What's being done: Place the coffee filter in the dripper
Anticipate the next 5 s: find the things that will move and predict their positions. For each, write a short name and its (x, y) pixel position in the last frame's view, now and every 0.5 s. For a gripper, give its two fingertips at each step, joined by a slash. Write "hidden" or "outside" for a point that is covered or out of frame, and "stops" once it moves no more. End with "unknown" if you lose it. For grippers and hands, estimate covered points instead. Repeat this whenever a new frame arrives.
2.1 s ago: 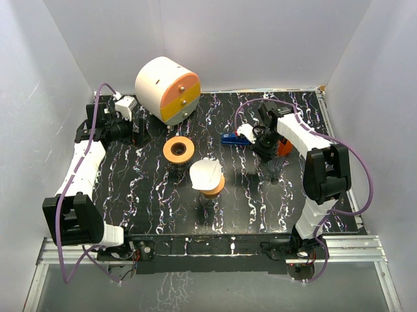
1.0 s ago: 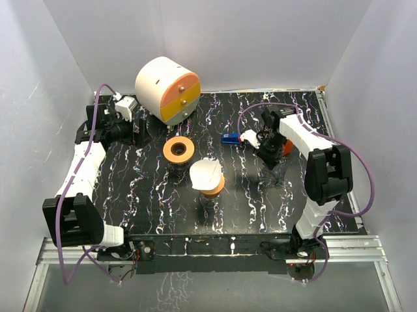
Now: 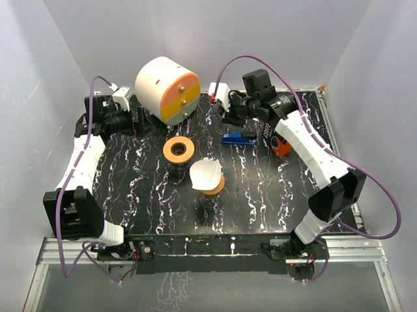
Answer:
clear ribbed glass dripper: (232, 125) (194, 137) (181, 144) (178, 146) (177, 148) (177, 151) (177, 152) stops
robot's left gripper: (138, 125)/(155, 128) (137, 125)/(155, 125) (131, 126)/(150, 124) (130, 127)/(148, 125) (139, 122)/(153, 121) (161, 129)/(169, 129) (168, 134)/(171, 135) (171, 136)/(172, 137) (170, 139)/(171, 140) (170, 136)/(171, 137) (169, 134)/(170, 135)
robot's right gripper: (221, 121)/(221, 119) (186, 133)/(186, 131) (173, 143)/(173, 142) (170, 144)/(171, 142) (171, 151)/(171, 149) (171, 153)/(171, 152) (171, 156)/(171, 154) (173, 156)/(172, 155) (172, 160)/(172, 159) (172, 158)/(172, 156) (171, 156)/(171, 154)

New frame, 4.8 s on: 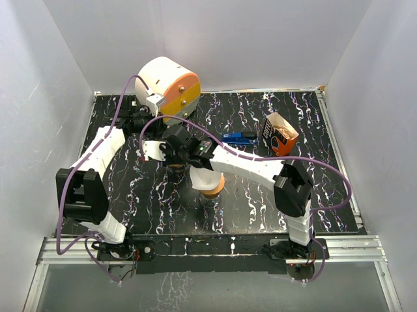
robot's left gripper: (170, 134)/(170, 135) (168, 136)/(169, 137) (167, 137)/(168, 138) (167, 138)/(168, 139) (168, 138)/(169, 139) (168, 139)/(169, 140) (168, 138)/(169, 139) (169, 138)/(170, 139) (170, 138)/(171, 139) (169, 132)/(173, 135) (163, 119)/(173, 125)
robot's right gripper: (172, 155)/(172, 154) (171, 157)/(171, 156) (171, 159)/(171, 157) (172, 159)/(172, 158) (173, 159)/(173, 157) (173, 161)/(173, 159) (172, 160)/(172, 158) (174, 163)/(174, 158) (176, 164)/(177, 155) (173, 164)/(174, 150) (169, 152)/(170, 134)

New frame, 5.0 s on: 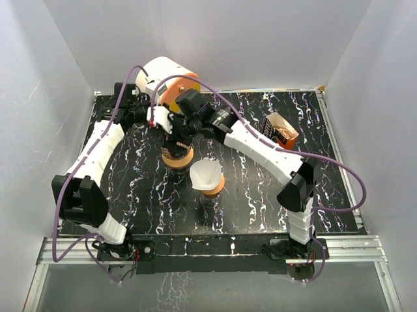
robot's left gripper: (163, 119)/(173, 125) (146, 114)/(165, 123) (135, 115)/(155, 123) (137, 116)/(156, 124) (136, 118)/(156, 126) (135, 117)/(155, 126) (136, 118)/(155, 126) (137, 119)/(156, 127) stops
robot's right gripper: (169, 150)/(171, 133) (207, 113)/(216, 99) (272, 114)/(282, 109) (285, 126)/(289, 124) (284, 132)/(288, 130) (284, 138)/(286, 137) (284, 131)/(285, 131) (287, 126)/(288, 126) (286, 127)/(293, 125) (279, 130)/(284, 128) (282, 131)/(286, 129)

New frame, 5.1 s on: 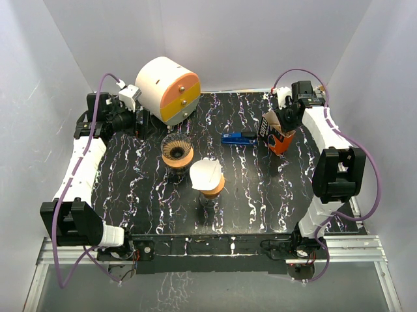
robot's right gripper: (283, 131)/(286, 129) (283, 130)/(284, 130) (283, 126)/(284, 125) (285, 125)/(288, 124) (284, 132)/(287, 130) (285, 134)/(286, 133) (288, 123)/(289, 123) (286, 124)/(288, 123) (285, 126)/(289, 125) (284, 131)/(288, 129) (286, 130)/(289, 129)

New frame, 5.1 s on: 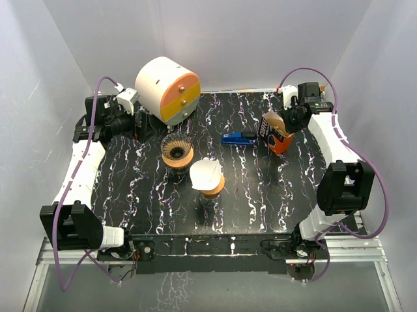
brown paper coffee filter: (278, 127) (278, 126) (278, 126) (278, 126) (279, 126) (278, 126) (277, 126) (277, 125) (277, 119) (261, 109) (238, 108)
robot's left gripper: (138, 124)/(156, 132) (138, 124)/(156, 131) (137, 124)/(155, 131) (137, 125)/(155, 132) (138, 125)/(156, 132) (138, 125)/(156, 132) (138, 126)/(156, 132) (138, 125)/(156, 132) (139, 125)/(157, 132) (147, 116)/(163, 125) (187, 106)/(192, 121)
robot's right gripper: (287, 130)/(290, 129) (287, 131)/(290, 129) (290, 131)/(291, 130) (290, 129)/(291, 129) (291, 126)/(292, 125) (285, 137)/(286, 136) (283, 138)/(287, 136) (286, 136)/(287, 135) (290, 126)/(291, 126) (276, 117)/(277, 116) (254, 119)/(254, 118)

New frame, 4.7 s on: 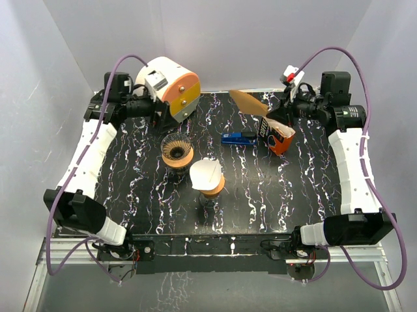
brown paper coffee filter: (248, 104) (229, 111) (226, 111) (224, 112) (222, 115) (219, 124) stops
robot's left gripper: (168, 110)/(179, 123) (201, 109)/(202, 120) (213, 114)/(213, 120) (217, 119)/(217, 121) (217, 124)/(217, 124) (212, 135)/(212, 135) stops
robot's right gripper: (266, 115)/(266, 114) (249, 121)/(249, 120) (245, 121)/(245, 120) (242, 123)/(242, 122) (241, 123)/(241, 120) (241, 123)/(241, 119) (239, 128)/(239, 123) (238, 128)/(237, 124) (241, 130)/(240, 124) (236, 130)/(235, 127) (235, 128)/(235, 126)

